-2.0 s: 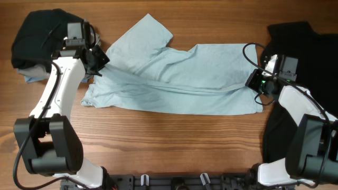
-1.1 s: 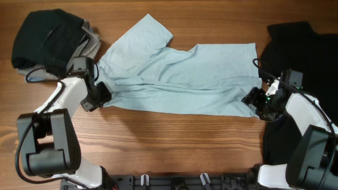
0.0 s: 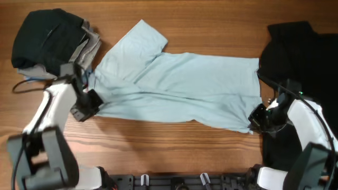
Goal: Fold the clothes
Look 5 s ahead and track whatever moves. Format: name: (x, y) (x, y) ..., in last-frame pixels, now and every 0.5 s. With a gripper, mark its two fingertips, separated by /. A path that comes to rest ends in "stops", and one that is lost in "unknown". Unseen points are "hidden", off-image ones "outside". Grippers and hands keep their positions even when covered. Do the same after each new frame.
light blue t-shirt: (172, 85) (167, 95) (163, 101) (164, 102) (166, 104) (165, 111) (162, 118) (162, 117) (161, 112) (161, 107) (162, 103)
robot's left gripper: (97, 112)/(97, 112) (79, 120)/(89, 111) (111, 53)/(131, 51) (128, 56)/(128, 56) (117, 52)/(117, 52) (92, 62)/(92, 62) (79, 101)/(79, 101) (80, 102)/(88, 98) (100, 109)/(108, 105) (102, 90)/(112, 85) (96, 90)/(109, 84)
robot's right gripper: (249, 127)/(249, 127) (255, 105)/(268, 117) (250, 72)/(264, 81) (252, 68)/(265, 78) (241, 63)/(254, 68) (258, 64)/(258, 64) (263, 113)/(263, 113) (246, 102)/(265, 114) (243, 104)/(243, 104) (235, 73)/(235, 73) (176, 87)/(189, 88)

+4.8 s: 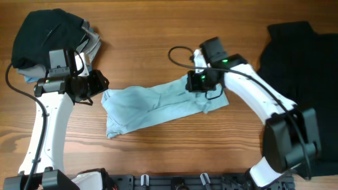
light blue t-shirt: (161, 103) (163, 103) (163, 103) (163, 103) (161, 102) (162, 102) (154, 105) (146, 103) (146, 100) (148, 101) (148, 102)
robot's left gripper: (97, 87)/(108, 82) (99, 107)/(113, 100) (95, 92)/(111, 84) (94, 91)/(110, 83) (94, 91)/(110, 83) (98, 107)/(118, 96) (118, 123)/(119, 123) (140, 80)/(141, 80) (130, 88)/(155, 88) (138, 118)/(138, 118) (146, 93)/(159, 94)
robot's right gripper: (186, 88)/(187, 88) (201, 79)/(210, 81) (172, 102)/(186, 91) (178, 98)/(179, 97) (174, 86)/(175, 86) (188, 87)/(201, 83) (211, 69)/(224, 69) (214, 67)/(227, 67) (214, 68)/(228, 68) (214, 73)/(228, 72) (192, 71)/(205, 68)

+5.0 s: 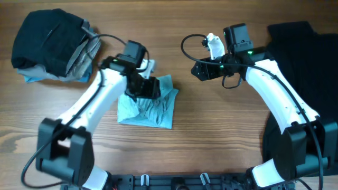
light blue t-shirt: (148, 102) (156, 103) (158, 98) (160, 93) (162, 89) (165, 86) (171, 82) (167, 74) (90, 50) (43, 43) (47, 50)
robot's left gripper: (146, 93)/(159, 94) (162, 106)/(174, 108) (146, 104)/(153, 103) (144, 91)/(144, 90) (139, 103)/(159, 93) (152, 95)/(160, 86) (153, 85)/(168, 80) (165, 82)/(166, 81) (78, 15)/(78, 15) (36, 70)/(45, 50) (39, 40)/(40, 40)
robot's right gripper: (192, 71)/(205, 68) (195, 70)/(210, 68) (196, 71)/(212, 69) (196, 70)/(212, 68) (196, 71)/(212, 69) (196, 71)/(212, 69) (198, 71)/(210, 69) (204, 76)/(204, 76) stops

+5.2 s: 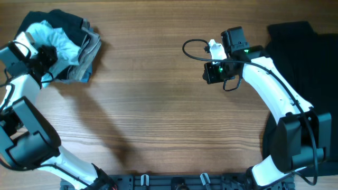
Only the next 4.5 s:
robot's left gripper: (53, 49)/(54, 48) (43, 65)/(68, 53) (49, 75)/(75, 64) (50, 75)/(76, 64) (50, 76)/(76, 64) (50, 76)/(76, 64) (63, 76)/(100, 83) (90, 98)/(117, 102) (95, 99)/(121, 104) (95, 99)/(121, 104)
robot's right gripper: (204, 77)/(205, 77) (213, 60)/(230, 52) (223, 75)/(253, 61) (223, 95)/(252, 82) (227, 102)/(255, 94) stops

